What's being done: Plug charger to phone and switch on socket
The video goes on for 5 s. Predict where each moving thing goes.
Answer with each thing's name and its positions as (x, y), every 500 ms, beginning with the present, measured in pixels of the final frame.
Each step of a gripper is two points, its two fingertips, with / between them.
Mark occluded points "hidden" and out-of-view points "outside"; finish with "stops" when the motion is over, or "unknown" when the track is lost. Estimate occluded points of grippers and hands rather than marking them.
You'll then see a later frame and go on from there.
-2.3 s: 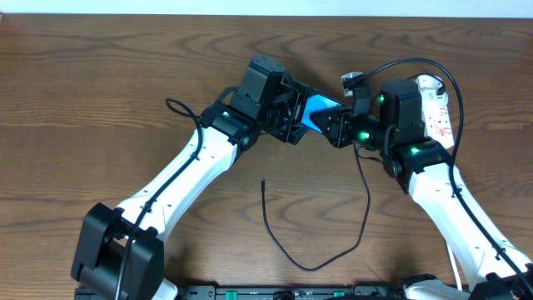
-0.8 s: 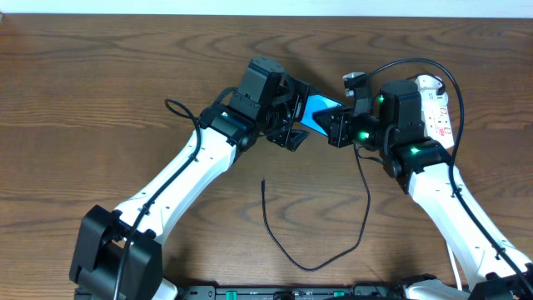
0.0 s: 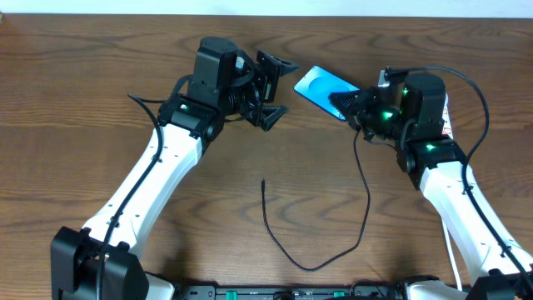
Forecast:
blue Galaxy smartphone: (327, 93) (320, 75) (305, 77) (302, 78) (302, 79) (300, 79) (298, 79) (295, 77) (294, 77) (291, 77) (286, 74)
robot's left gripper: (286, 106)/(297, 66) (283, 98)/(293, 59) (282, 85)/(291, 47) (284, 78)/(292, 40) (284, 73)/(290, 46) (286, 66)/(289, 53) (285, 64)/(287, 53) (285, 61)/(286, 58) (285, 60)/(286, 59) (285, 60)/(285, 59) (272, 56)/(272, 55)
robot's right gripper: (332, 97)/(332, 97) (325, 76)/(325, 76) (303, 79)/(303, 79) (302, 80)/(301, 80) (301, 80)/(301, 80) (299, 81)/(299, 81) (296, 82)/(296, 82) (294, 81)/(294, 81) (294, 81)/(294, 81) (295, 70)/(291, 91) (296, 61)/(290, 99)

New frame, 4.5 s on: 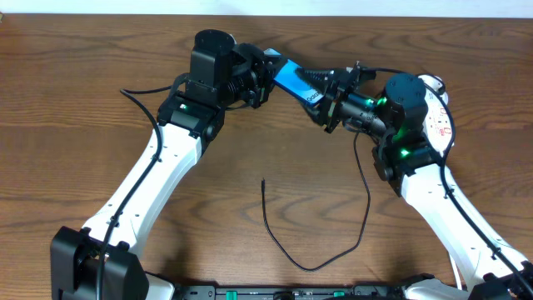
blue Galaxy smartphone: (291, 77) (287, 73) (261, 79) (234, 85) (234, 90) (234, 96) (224, 94) (190, 88) (162, 85) stops
robot's left gripper: (285, 61)/(285, 59) (275, 56)/(275, 55) (234, 55)/(234, 54) (234, 62)/(235, 61) (241, 72)/(241, 71) (241, 73)/(242, 72) (241, 73)/(241, 72) (186, 61)/(186, 60) (164, 60)/(164, 59) stops
robot's right gripper: (296, 71)/(292, 90) (296, 61)/(290, 99) (294, 64)/(297, 93) (294, 82)/(308, 106) (302, 143)/(333, 152) (319, 167)/(356, 172) (294, 179)/(332, 178) (262, 194)/(298, 195) (260, 197)/(296, 199) (250, 184)/(288, 185) (249, 184)/(286, 186)

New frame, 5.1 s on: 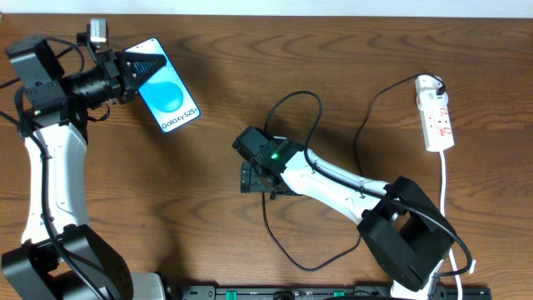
blue Galaxy smartphone: (162, 85) (162, 85) (162, 85) (162, 85) (162, 85) (162, 85) (176, 86) (197, 75) (215, 57) (217, 48) (217, 48)
black charging cable: (367, 208) (367, 208) (367, 208) (367, 208) (368, 207) (368, 206) (365, 203) (361, 201) (355, 199) (347, 196) (344, 194)
robot's left gripper: (164, 60)/(164, 59) (164, 60)/(164, 59) (164, 60)/(164, 59) (164, 60)/(164, 59) (164, 60)/(164, 59) (164, 60)/(164, 59) (175, 61)/(175, 60) (207, 41)/(207, 41) (221, 30)/(222, 29) (219, 20)/(219, 20) (219, 20)/(219, 20)
robot's right gripper: (250, 184)/(286, 187) (247, 192)/(278, 193) (251, 192)/(280, 192) (265, 192)/(265, 192) (273, 187)/(273, 187) (271, 139)/(271, 139) (258, 139)/(258, 139) (257, 138)/(257, 138) (254, 128)/(254, 128) (250, 116)/(250, 116) (250, 111)/(250, 111)

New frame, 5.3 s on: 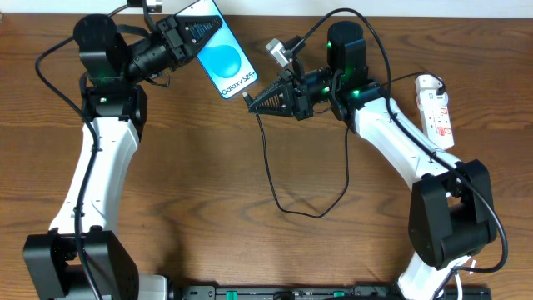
blue Galaxy smartphone: (217, 47) (222, 48) (222, 48) (224, 48) (226, 47) stops
robot's left gripper: (219, 20)/(219, 20) (225, 22)/(226, 21) (225, 21)/(226, 21) (227, 21)/(227, 21) (230, 21)/(231, 21) (232, 22)/(233, 22) (235, 26)/(236, 26) stops

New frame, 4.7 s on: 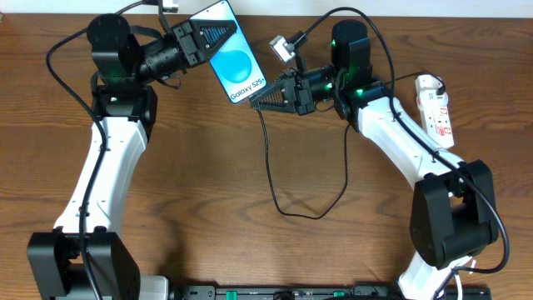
blue Galaxy smartphone: (228, 52) (228, 51) (229, 53) (230, 57) (224, 58) (200, 61) (187, 66) (191, 81) (197, 101) (200, 127) (200, 155)
black charging cable: (341, 193) (341, 193) (341, 193) (341, 193) (339, 192) (328, 188) (322, 186) (324, 190) (326, 196) (332, 206) (340, 217)
robot's left gripper: (235, 25)/(235, 25) (235, 25)/(235, 25) (234, 24)/(235, 24) (240, 30)/(241, 30) (230, 31)/(230, 31) (195, 32)/(195, 32) (194, 39)/(194, 39) (194, 39)/(194, 39) (201, 74)/(201, 74) (205, 113)/(205, 112) (194, 138)/(195, 138)
robot's right gripper: (252, 103)/(252, 103) (252, 102)/(252, 102) (251, 99)/(251, 99) (250, 97)/(249, 92) (254, 96)/(251, 85) (256, 96)/(253, 83) (254, 99)/(268, 99) (267, 110)/(293, 111) (270, 108)/(297, 108) (271, 111)/(298, 111) (270, 113)/(297, 113)

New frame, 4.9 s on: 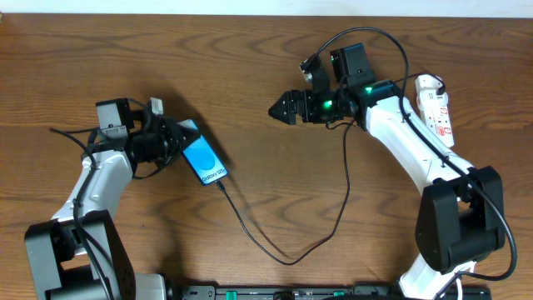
blue Galaxy smartphone: (201, 152) (196, 164) (191, 176) (190, 183) (191, 187) (192, 192) (195, 191) (199, 189) (202, 187) stops
black charging cable: (340, 217) (340, 219) (341, 222) (342, 223) (343, 223) (345, 223) (347, 223) stops
robot's left gripper: (197, 133)/(198, 132) (185, 146)/(186, 145) (183, 162)/(185, 161) (182, 166)/(184, 165) (183, 172)/(185, 171) (183, 177)/(186, 175) (182, 181)/(188, 175) (180, 183)/(191, 173) (176, 185)/(196, 164) (170, 192)/(196, 171) (149, 153)/(191, 145)

